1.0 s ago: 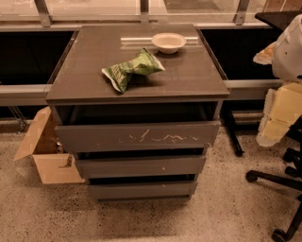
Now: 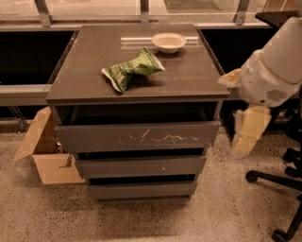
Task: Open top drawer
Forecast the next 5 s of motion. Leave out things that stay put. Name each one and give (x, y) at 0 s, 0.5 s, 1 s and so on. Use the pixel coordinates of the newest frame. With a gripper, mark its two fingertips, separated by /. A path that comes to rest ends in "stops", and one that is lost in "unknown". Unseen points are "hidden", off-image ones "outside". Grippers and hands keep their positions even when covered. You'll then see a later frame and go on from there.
gray scratched drawer: (138, 130) (138, 130) (138, 130) (138, 130) (138, 130) (138, 131) (138, 134) (137, 137) (137, 146) stops
robot gripper with yellow fingers: (219, 81)/(237, 156) (199, 99)/(222, 163) (189, 112)/(210, 170) (185, 113)/(204, 167) (180, 114)/(197, 165) (177, 117)/(191, 161) (176, 124)/(185, 153) (174, 131)/(179, 146) (175, 145)/(178, 154) (172, 142)/(181, 165) (171, 143)/(187, 176)

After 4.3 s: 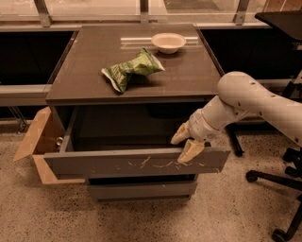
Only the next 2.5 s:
gray scratched drawer: (137, 147) (137, 147) (137, 147) (137, 147) (137, 152) (137, 164)
robot gripper with yellow fingers: (172, 142)/(179, 161) (171, 142)/(185, 172) (170, 143)/(190, 183) (170, 145)/(190, 188) (172, 151)/(182, 177) (175, 162)/(190, 187)

